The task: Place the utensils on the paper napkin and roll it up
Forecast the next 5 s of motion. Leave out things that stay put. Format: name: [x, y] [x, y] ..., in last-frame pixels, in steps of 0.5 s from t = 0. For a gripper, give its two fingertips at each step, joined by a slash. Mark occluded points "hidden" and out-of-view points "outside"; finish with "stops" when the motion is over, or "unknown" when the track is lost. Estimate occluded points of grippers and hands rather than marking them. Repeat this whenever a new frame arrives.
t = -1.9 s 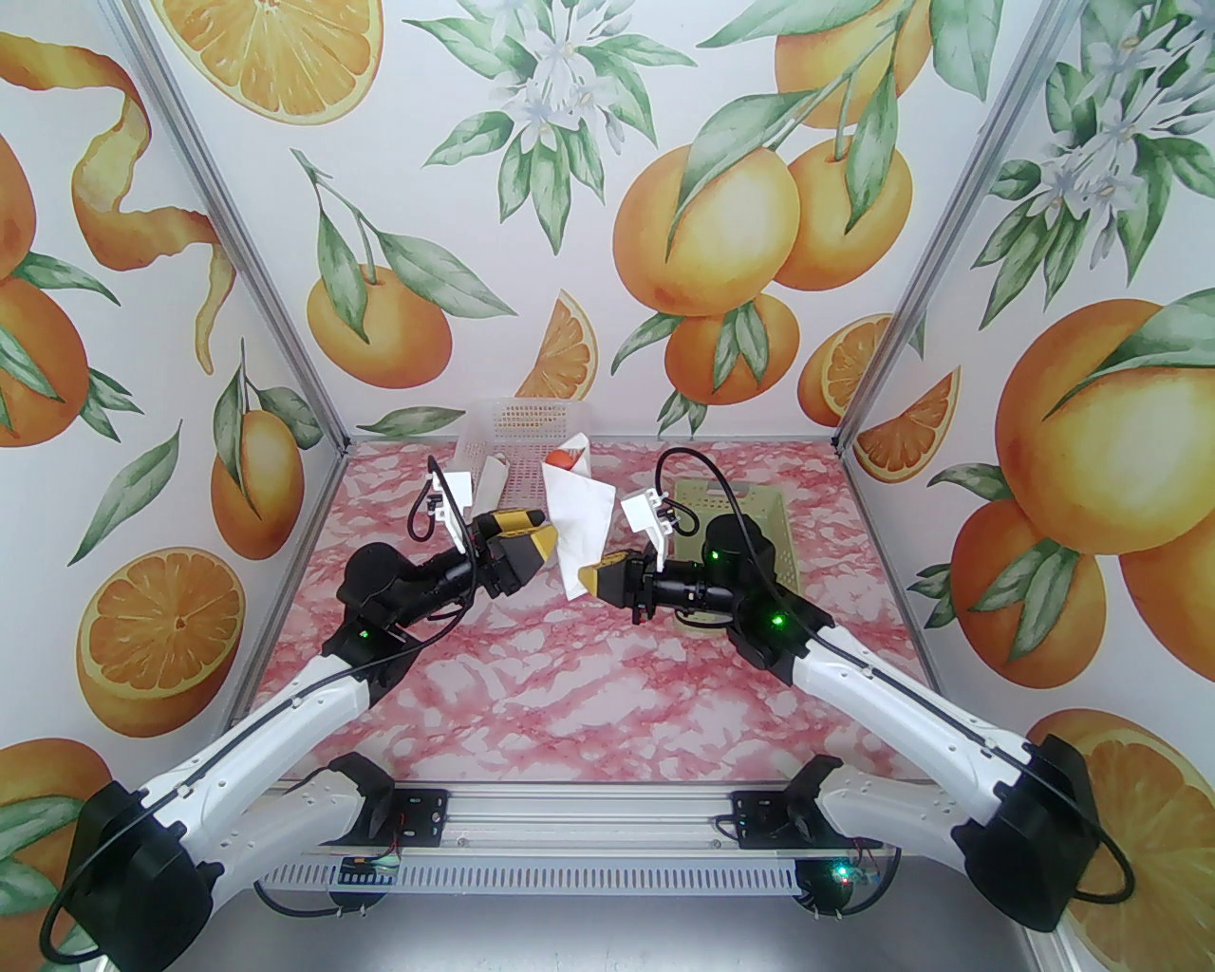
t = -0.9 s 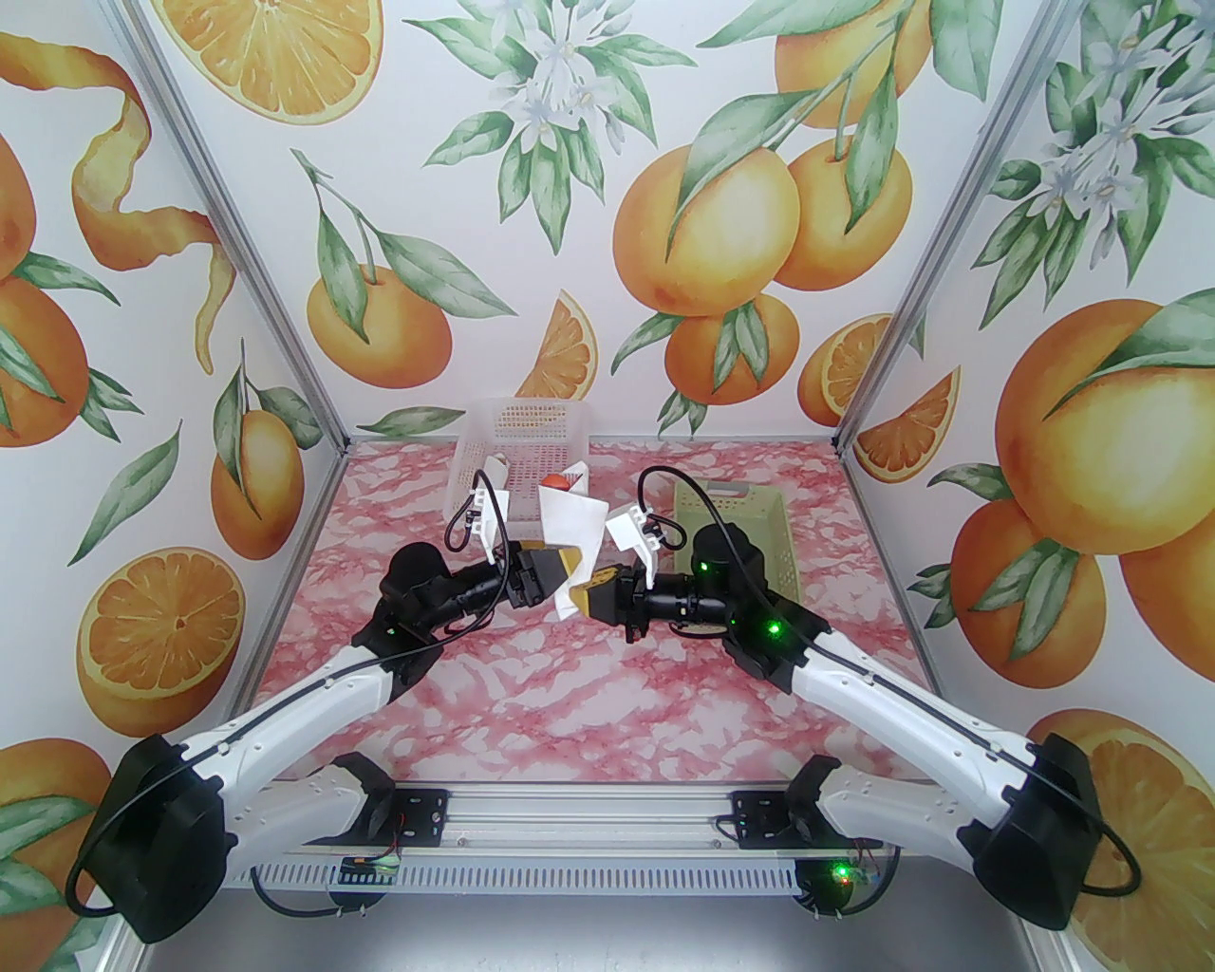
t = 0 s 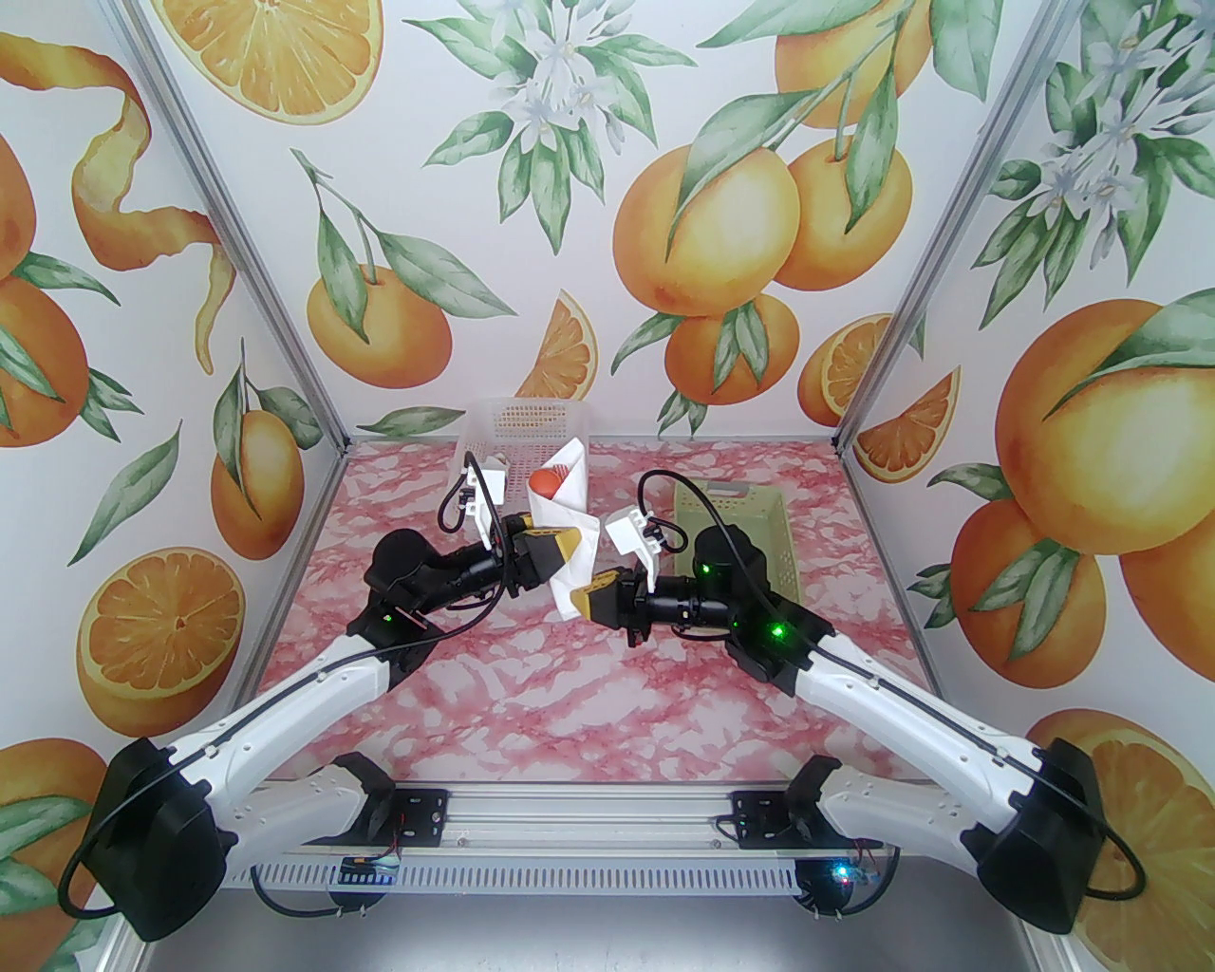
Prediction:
left gripper: [581, 532]/[571, 528] [577, 526]/[568, 524] [575, 526]/[568, 524] [577, 526]/[570, 524] [551, 520]/[541, 508] [551, 525]/[541, 509] [564, 532]/[553, 519] [572, 535]/[560, 526] [576, 535]/[566, 531] stops
right gripper: [570, 594]/[579, 587] [571, 604]/[587, 583] [596, 581]/[611, 553] [564, 589]/[579, 571] [576, 572]/[586, 565] [581, 568]/[589, 564] [577, 575]/[584, 570] [574, 579]/[581, 573] [575, 585]/[585, 573] [599, 559]/[612, 543] [616, 538]/[626, 527]

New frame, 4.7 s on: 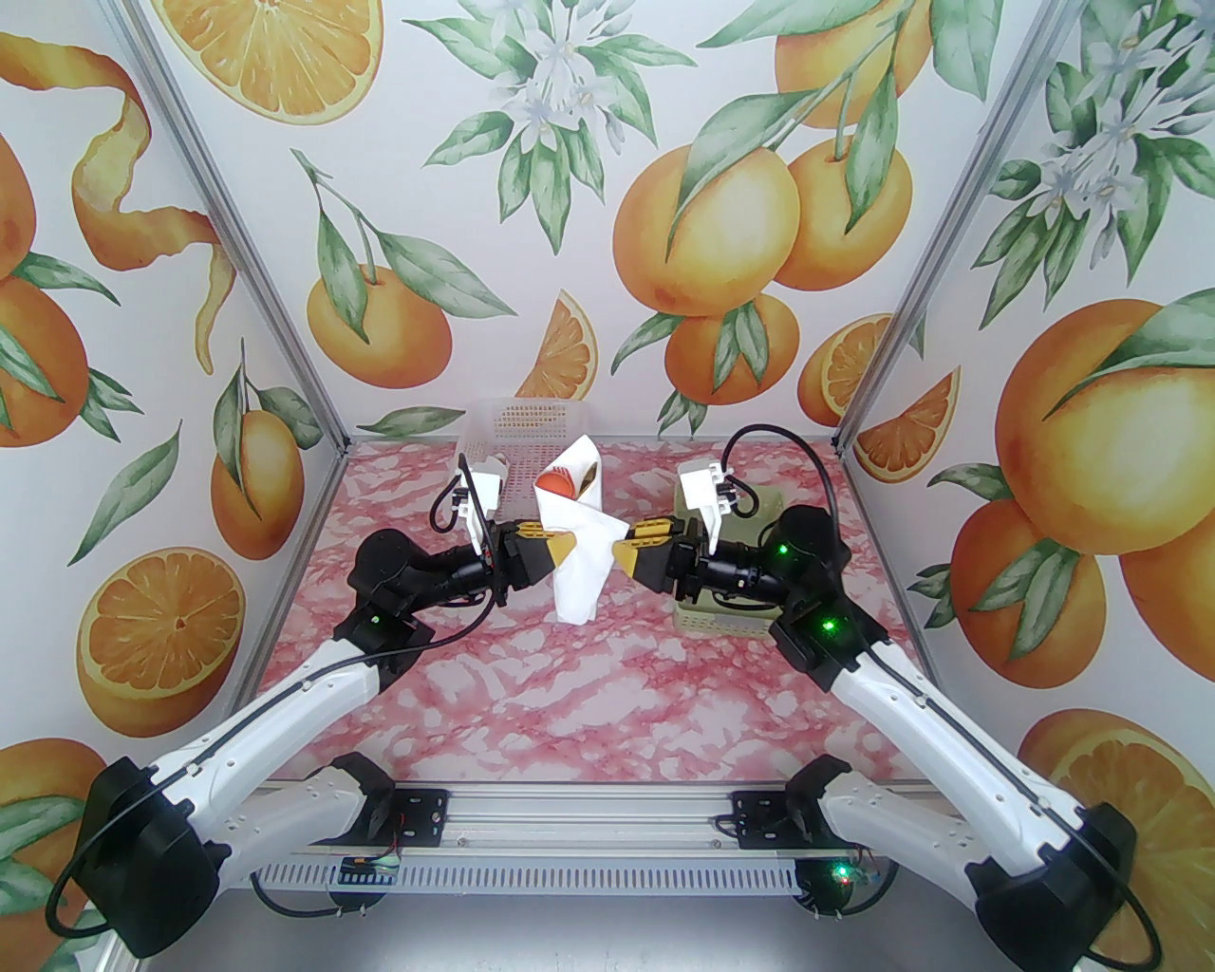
right gripper: [611, 545]/[625, 528] [619, 533]/[626, 526] [651, 526]/[661, 513] [592, 547]/[600, 535] [587, 545]/[596, 535] [583, 546]/[593, 536] [575, 549]/[587, 537] [570, 554]/[581, 542] stops

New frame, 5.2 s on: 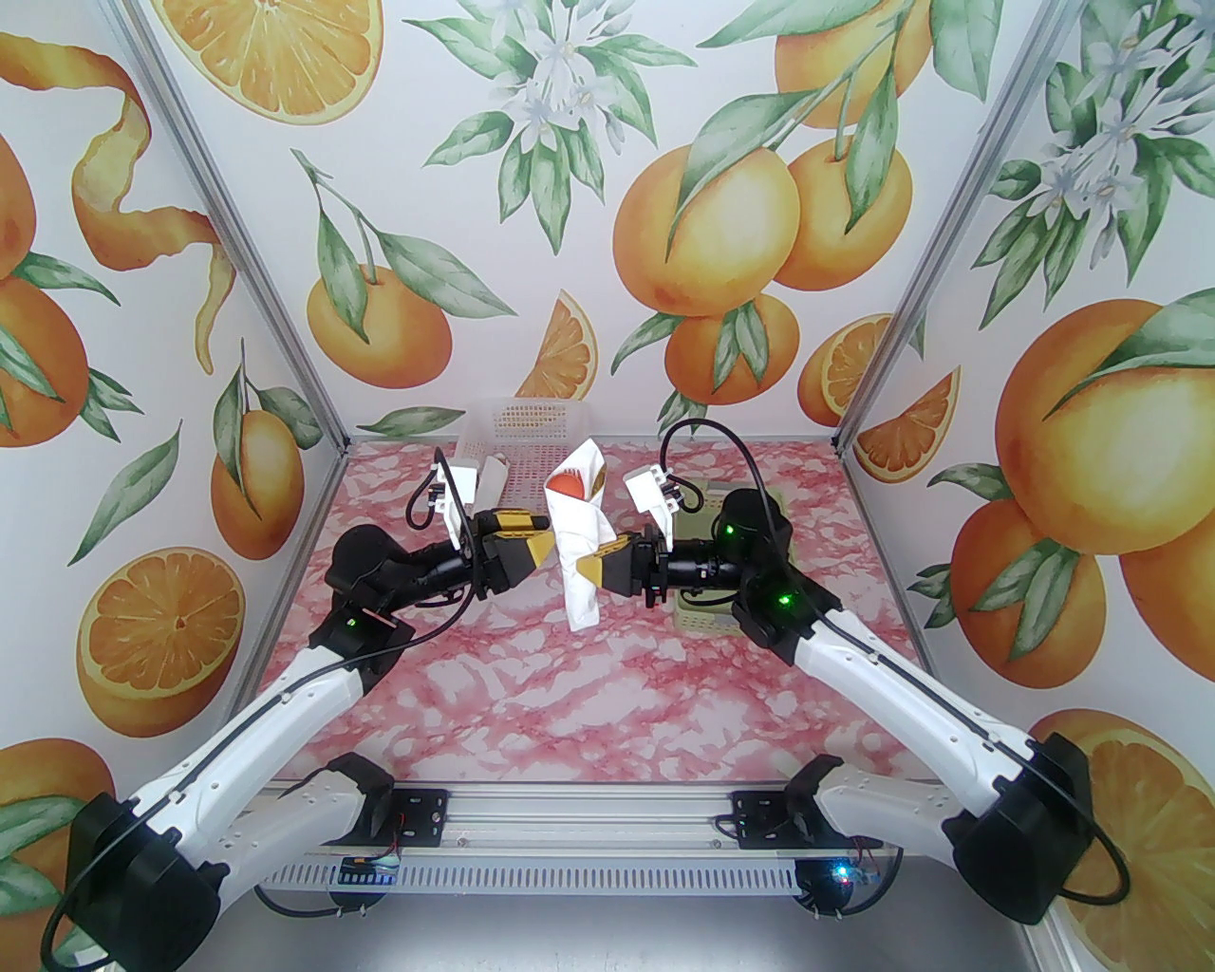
left gripper: [556, 533]/[549, 518] [571, 541]/[562, 528] [577, 544]/[567, 533] [581, 551]/[572, 541] stops
right gripper: [575, 560]/[585, 552] [575, 560]/[585, 552] [574, 563]/[583, 555] [574, 564]/[584, 556] [576, 566]/[586, 557] [603, 565]/[611, 548] [613, 555]/[622, 534] [609, 536]/[617, 523] [603, 515]/[609, 507] [602, 506]/[607, 499] [624, 493]/[633, 482]

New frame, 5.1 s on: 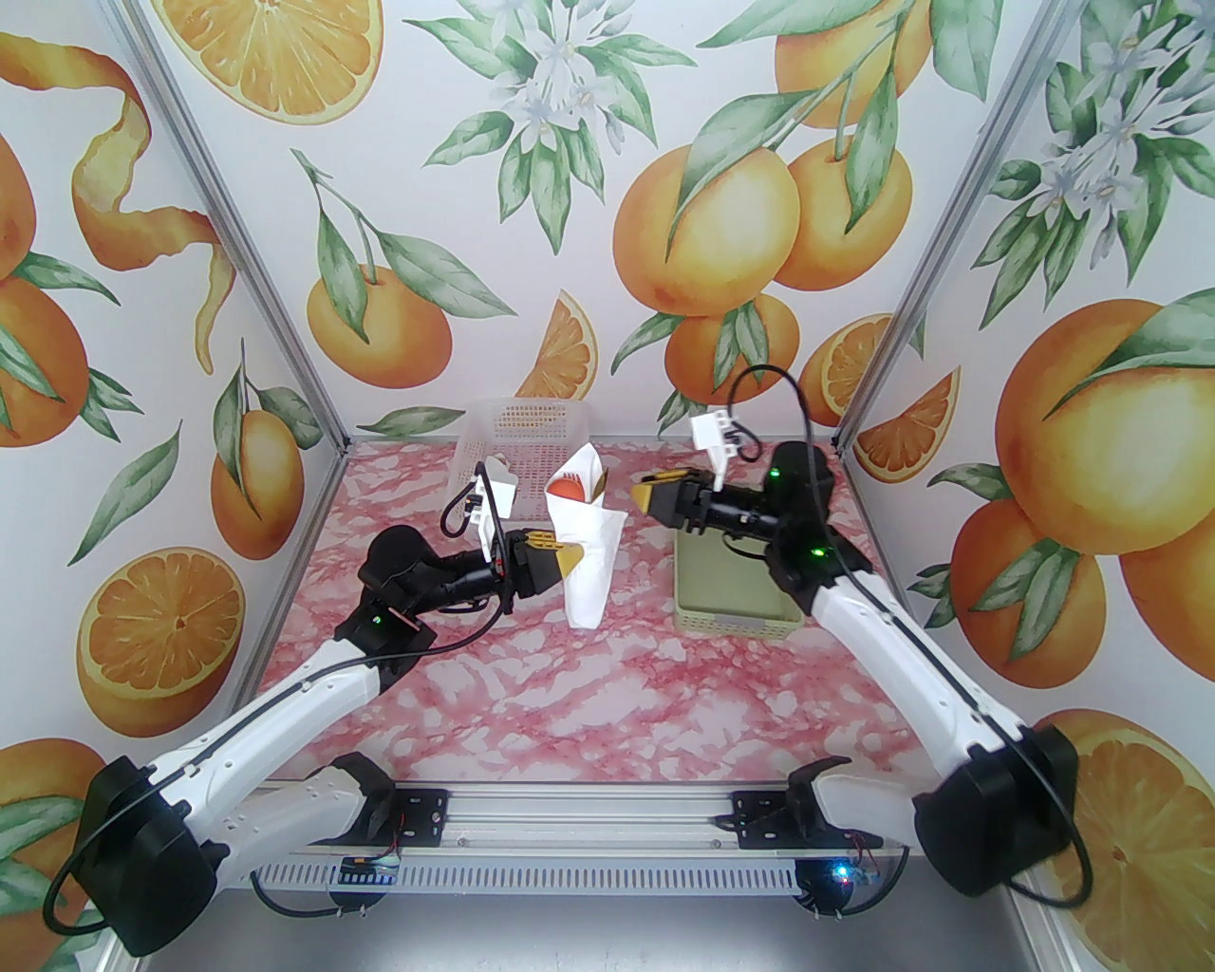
right gripper: [630, 490]/[640, 478] [616, 515]/[625, 502] [601, 539]/[611, 525] [593, 554]/[604, 540] [603, 554]/[614, 538] [605, 560]/[616, 541] [602, 560]/[614, 540] [601, 560]/[614, 540] [597, 559]/[609, 541] [585, 556]/[597, 541] [579, 554]/[591, 543]

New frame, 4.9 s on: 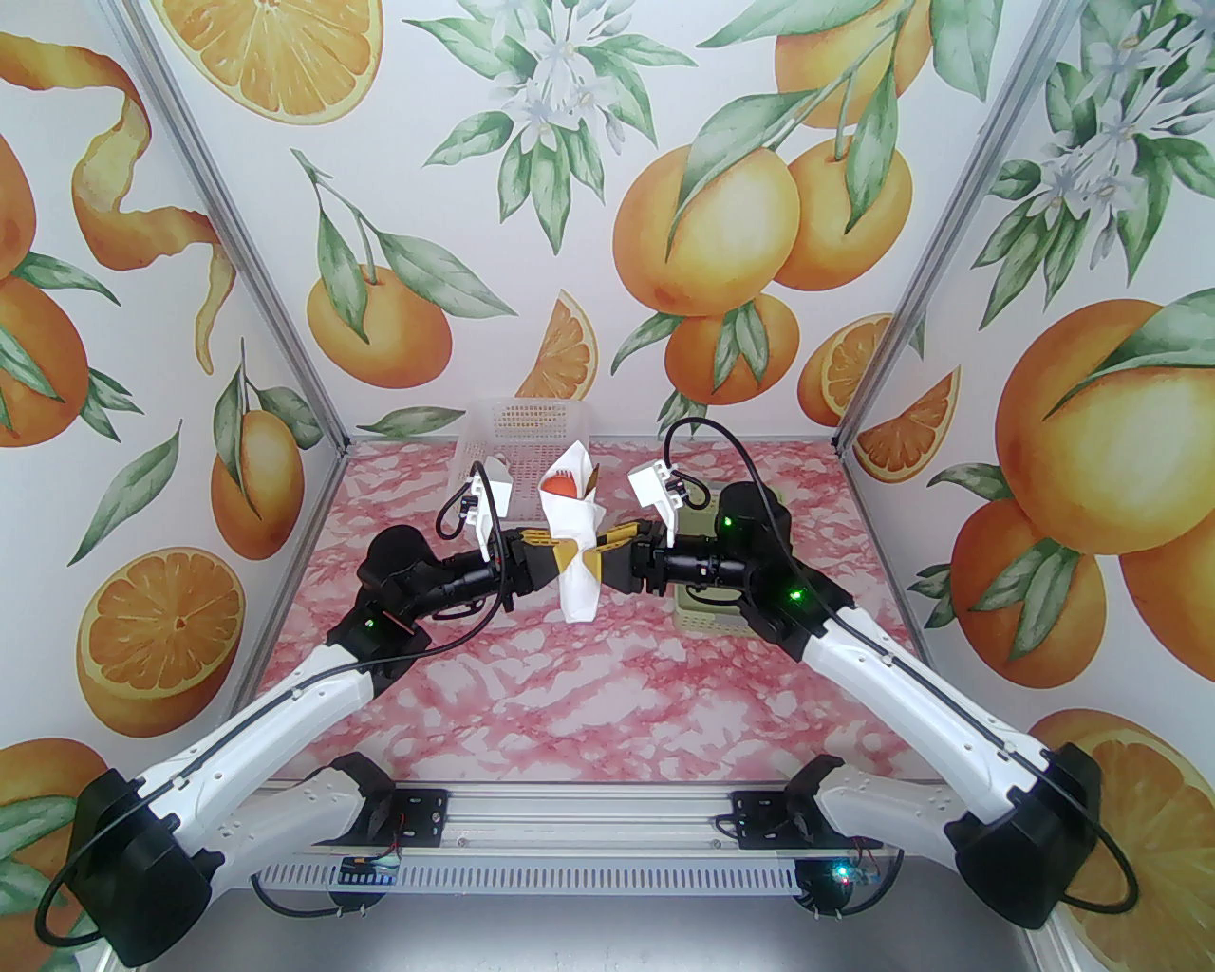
right gripper: [581, 554]/[592, 543] [573, 554]/[585, 545] [575, 560]/[585, 552] [577, 566]/[586, 559] [578, 572]/[587, 565] [578, 577]/[588, 569] [577, 577]/[587, 569] [582, 581]/[592, 568] [583, 588]/[595, 569] [580, 598]/[592, 570] [574, 606]/[589, 571]

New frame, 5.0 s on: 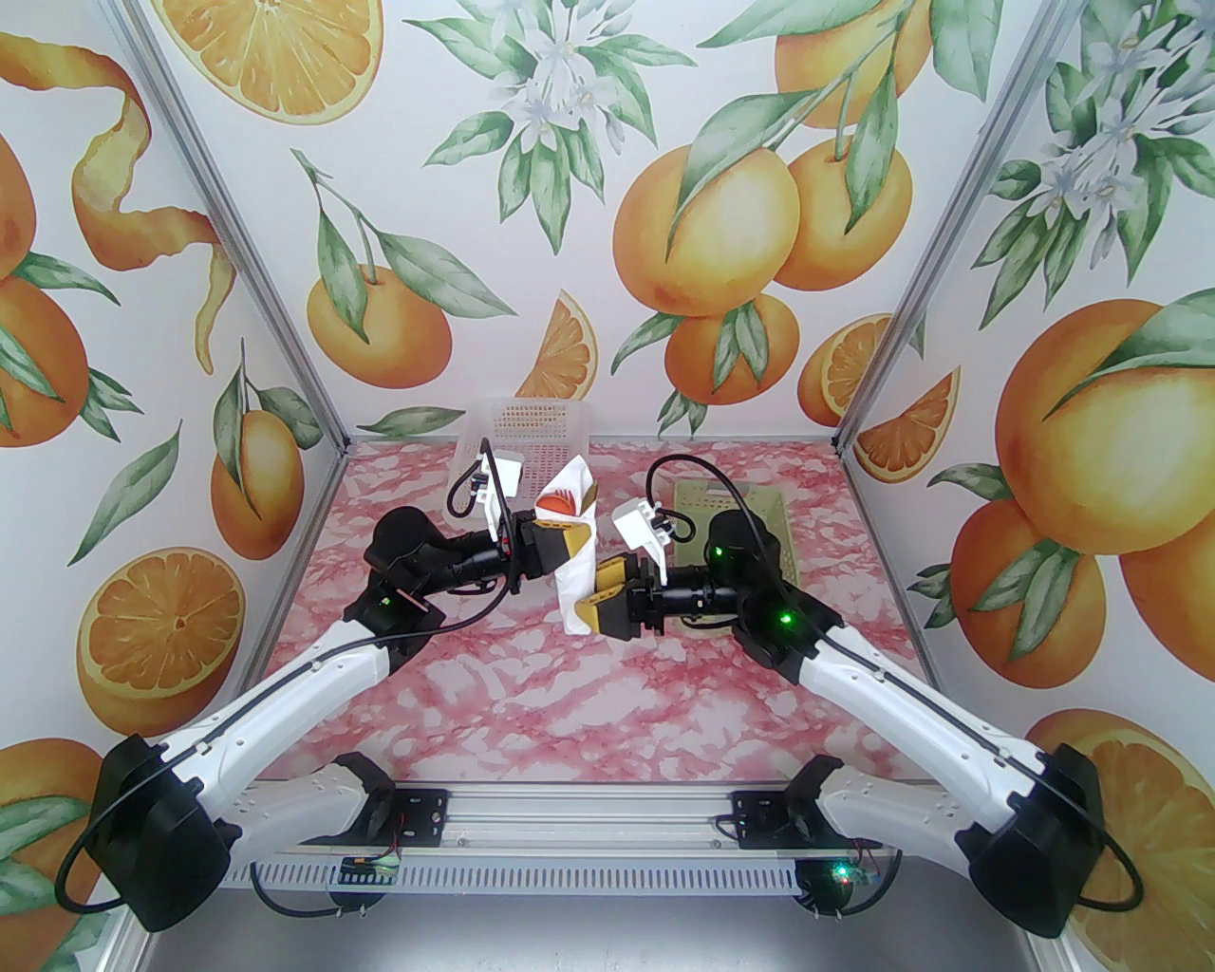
left gripper: [592, 528]/[581, 526] [589, 520]/[577, 518] [590, 520]/[579, 518] [582, 516]/[571, 507] [574, 511]/[562, 497] [547, 512]/[538, 487] [554, 553]/[543, 531] [579, 558]/[568, 549] [578, 553]/[567, 546] stops
right gripper: [573, 606]/[589, 571] [560, 592]/[575, 570] [580, 581]/[594, 557] [572, 583]/[583, 566] [563, 585]/[573, 576] [562, 588]/[571, 581] stops

